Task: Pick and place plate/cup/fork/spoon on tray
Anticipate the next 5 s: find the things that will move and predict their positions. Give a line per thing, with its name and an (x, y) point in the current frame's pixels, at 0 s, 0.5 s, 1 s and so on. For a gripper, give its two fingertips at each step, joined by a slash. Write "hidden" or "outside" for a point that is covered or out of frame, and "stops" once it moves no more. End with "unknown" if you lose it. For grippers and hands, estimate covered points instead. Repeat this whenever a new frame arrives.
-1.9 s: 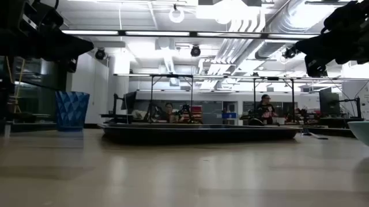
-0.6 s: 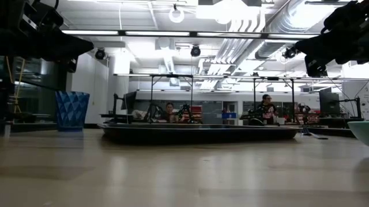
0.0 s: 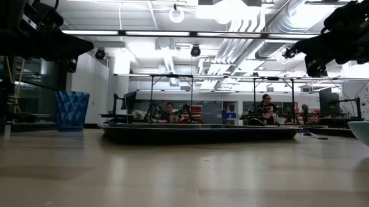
teal plate: (362, 133) (362, 133) (362, 133) (362, 133) (362, 133) (362, 133) (362, 133) (362, 133) (362, 133) (362, 131) (365, 118)
robot's right gripper: (296, 48)/(296, 48) (296, 48)/(296, 48) (296, 48)/(296, 48) (296, 48)/(296, 48) (295, 48)/(295, 48) (295, 46)/(295, 46) (292, 4)/(290, 7) (337, 51)/(332, 71) outside outside outside

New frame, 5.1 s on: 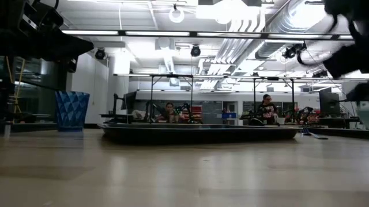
teal plate: (366, 115) (265, 36) (198, 99) (188, 118) (189, 123) stops
metal fork: (314, 136) (314, 136) (314, 136) (314, 136) (314, 136) (314, 136) (314, 136) (314, 136) (285, 118) (243, 118) (248, 127)
robot's right gripper: outside (258, 64)/(258, 65) (224, 96)/(224, 96) (217, 119)/(217, 119) (222, 112)/(228, 114) (294, 107)/(306, 106) (302, 126)/(317, 126) (306, 136)/(312, 136) (280, 110)/(280, 110) (241, 115)/(241, 115) (235, 131)/(236, 131)

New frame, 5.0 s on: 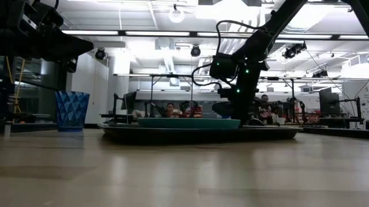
robot's left gripper: (93, 46)/(93, 46) (93, 46)/(93, 46) (93, 46)/(93, 46) (93, 36)/(93, 36) outside (87, 22)/(71, 9) outside outside outside (26, 92)/(20, 92) (122, 3)/outside
robot's right gripper: (235, 131)/(236, 131) (233, 126)/(238, 125) (235, 91)/(241, 90) (230, 67)/(231, 76) (224, 52)/(225, 60) (224, 52)/(225, 61) (224, 55)/(225, 63) (225, 56)/(226, 64) (225, 56)/(226, 64) (225, 56)/(226, 64) (220, 16)/(216, 28)

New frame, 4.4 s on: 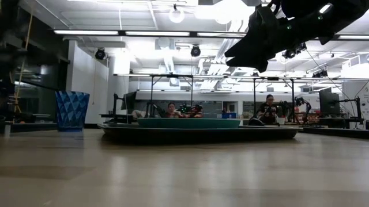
spoon with wooden handle: hidden hidden hidden (135, 23) (138, 31) (144, 41) (154, 52) (221, 55) (250, 83) (249, 112) (240, 119)
robot's left gripper: outside (114, 5)/(112, 3) (144, 17)/(142, 13) (146, 18)/(144, 15) (148, 25)/(146, 22) (151, 36)/(149, 32) (156, 41)/(152, 34) (150, 8)/outside outside outside outside
robot's right gripper: (225, 56)/(226, 64) (222, 24)/(219, 36) (182, 8)/(180, 17) (170, 14)/(165, 21) (180, 1)/(175, 10) (175, 7)/(171, 14) (173, 14)/(173, 14) (224, 23)/(224, 23) (240, 59)/(240, 59) (235, 96)/(235, 96) (225, 109)/(225, 109)

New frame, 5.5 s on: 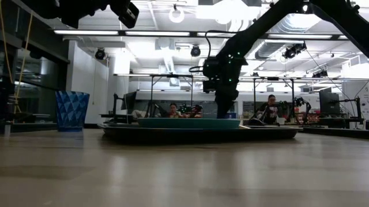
teal plate: (189, 123) (189, 123) (189, 123) (189, 123) (189, 123) (189, 123) (189, 123) (190, 123) (196, 123) (199, 123) (199, 123)
blue faceted cup: (72, 111) (72, 111) (72, 111) (72, 111) (72, 111) (72, 111) (79, 106) (112, 90) (121, 100) (123, 107) (124, 107)
robot's left gripper: outside outside outside (120, 62)/(124, 60) (84, 88)/(89, 90) (75, 95)/(81, 97) (79, 98)/(80, 98) (118, 72)/(118, 72) (132, 94)/(132, 94) (122, 94)/(122, 94) (129, 93)/(129, 93)
robot's right gripper: (220, 121)/(219, 121) (213, 118)/(213, 118) (222, 91)/(225, 93) (239, 89)/(241, 91) (239, 83)/(241, 86) stops

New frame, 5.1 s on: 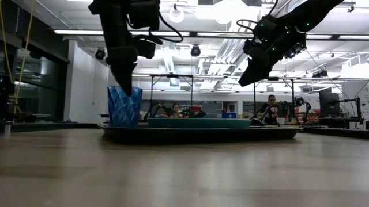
robot's left gripper: (128, 93)/(129, 94) (143, 70)/(145, 70) (155, 10)/(156, 1) outside outside outside outside outside outside outside (98, 2)/outside
robot's right gripper: (239, 83)/(241, 86) (239, 83)/(241, 86) (239, 83)/(241, 86) (239, 83)/(241, 86) (248, 90)/(249, 93) (241, 77)/(241, 84) (260, 59)/(259, 67) (277, 37)/(276, 47) (277, 28)/(274, 39) (275, 10)/(268, 23) (272, 21)/(267, 33)

